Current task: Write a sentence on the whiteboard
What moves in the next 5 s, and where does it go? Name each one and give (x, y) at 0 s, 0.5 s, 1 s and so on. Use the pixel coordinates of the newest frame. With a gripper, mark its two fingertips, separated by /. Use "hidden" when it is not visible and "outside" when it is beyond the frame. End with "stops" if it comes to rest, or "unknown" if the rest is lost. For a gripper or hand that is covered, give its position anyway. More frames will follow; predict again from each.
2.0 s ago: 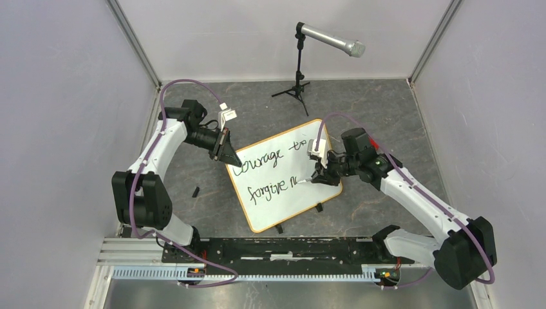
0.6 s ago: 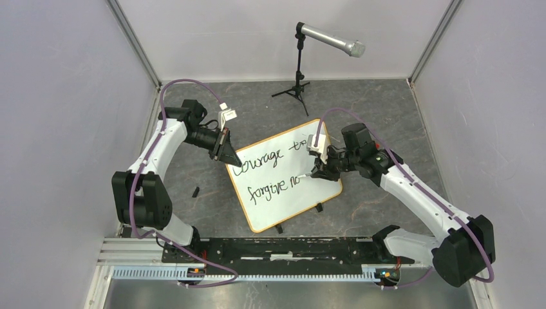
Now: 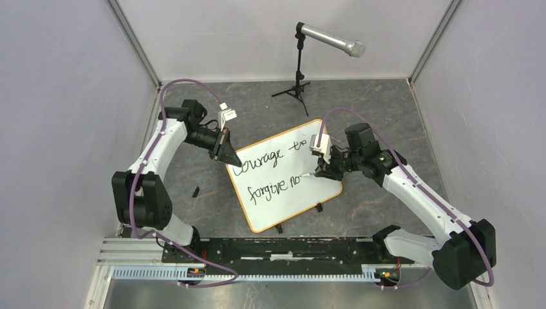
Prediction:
white marker pen: (317, 174) (318, 178) (318, 174) (318, 173) (321, 176) (321, 172) (324, 173) (323, 177) (320, 164) (316, 156) (314, 150)
robot's left gripper: (241, 164)/(241, 164) (241, 164)/(241, 164) (241, 164)/(241, 164) (241, 164)/(241, 164) (241, 164)/(241, 164) (241, 164)/(241, 164) (241, 164)/(241, 164) (241, 164)/(241, 164) (235, 155)/(239, 158) (182, 135)/(196, 143) (183, 188)/(194, 192)
robot's right gripper: (315, 173)/(316, 171) (316, 174)/(316, 172) (317, 175)/(317, 174) (317, 170)/(318, 169) (320, 176)/(320, 174) (319, 169)/(320, 168) (324, 173)/(324, 172) (322, 176)/(323, 175) (320, 162)/(321, 161) (316, 155)/(317, 153) (316, 143)/(316, 142)

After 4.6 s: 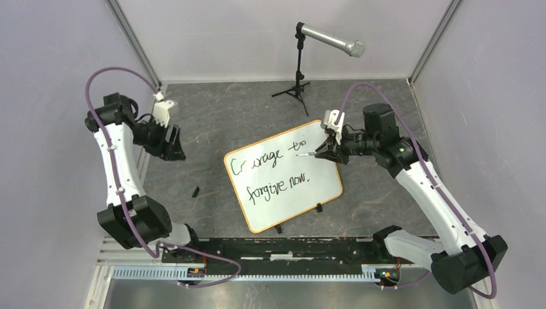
white marker pen: (314, 154) (314, 148) (315, 141) (315, 140) (314, 144) (310, 154) (311, 162) (311, 161) (311, 160) (310, 160) (304, 159)
robot's left gripper: (173, 150)/(186, 157) (185, 190)/(197, 194) (189, 191)/(198, 195) (192, 191)/(192, 191) (184, 144)/(184, 144) (228, 154)/(228, 154) (251, 164)/(251, 164) (258, 167)/(258, 167) (260, 168)/(260, 168) stops
robot's right gripper: (316, 153)/(316, 151) (316, 141)/(316, 139) (316, 137)/(317, 136) (316, 137)/(317, 136) (316, 143)/(316, 142) (311, 155)/(311, 154) (305, 162)/(305, 161) (298, 166)/(298, 165) (295, 164)/(295, 163) (294, 164)/(294, 163) (290, 164)/(290, 163)

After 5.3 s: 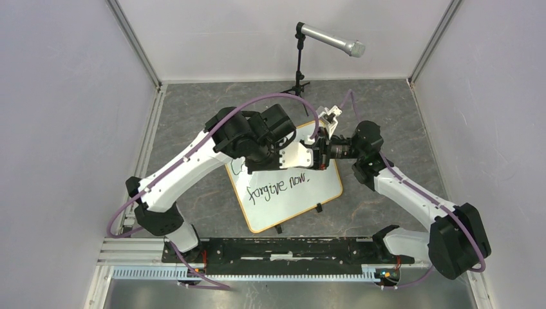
white marker pen: (302, 158) (301, 154) (293, 154) (289, 157) (288, 160) (287, 160) (286, 161) (285, 162) (283, 165) (279, 156) (281, 157)
black marker cap: hidden hidden (274, 154) (271, 158) (270, 160) (269, 161) (268, 162) (267, 164) (264, 165) (264, 157) hidden
robot's left gripper: (264, 166)/(264, 166) (271, 161)/(271, 165) (252, 131)/(259, 147) (262, 158)/(267, 166) (268, 158)/(269, 163) (269, 163)/(269, 163) (269, 164)/(269, 164) (269, 166)/(269, 166) (271, 167)/(271, 168) (251, 132)/(258, 145) (264, 148)/(267, 166)
robot's right gripper: (288, 163)/(288, 162) (287, 160)/(287, 159) (293, 153)/(293, 152) (289, 155)/(289, 154) (287, 157)/(287, 156) (287, 158)/(286, 157) (285, 160)/(284, 159) (283, 161)/(282, 160) (278, 163)/(278, 162) (282, 155)/(282, 154) (279, 157)/(279, 156)

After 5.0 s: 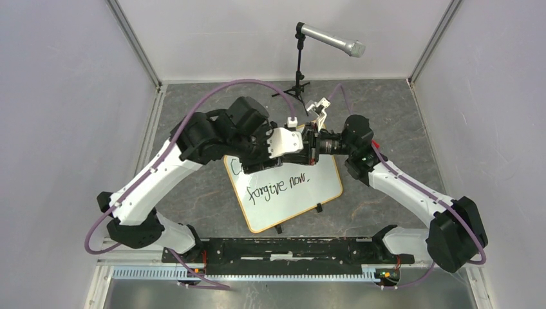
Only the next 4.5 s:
white marker pen: (282, 157) hidden hidden hidden (210, 119) (198, 149) (202, 158) (204, 164) stops
black marker cap: hidden hidden hidden hidden (200, 133) (192, 161) (197, 168) (199, 174) stops
robot's left gripper: (265, 148)/(267, 166) (269, 151)/(270, 163) (273, 160)/(273, 161) (264, 152)/(264, 152) (204, 119)/(204, 119) (199, 154)/(199, 154) (203, 161)/(203, 161) (204, 168)/(205, 168) (200, 170)/(209, 171) (180, 111)/(202, 115)
robot's right gripper: (279, 158)/(279, 157) (278, 160)/(278, 159) (277, 159)/(277, 159) (289, 146)/(292, 133) (332, 118)/(347, 107) (360, 135)/(380, 125) (360, 145)/(378, 134) (359, 146)/(377, 135) (359, 150)/(376, 138) (366, 135)/(385, 120)

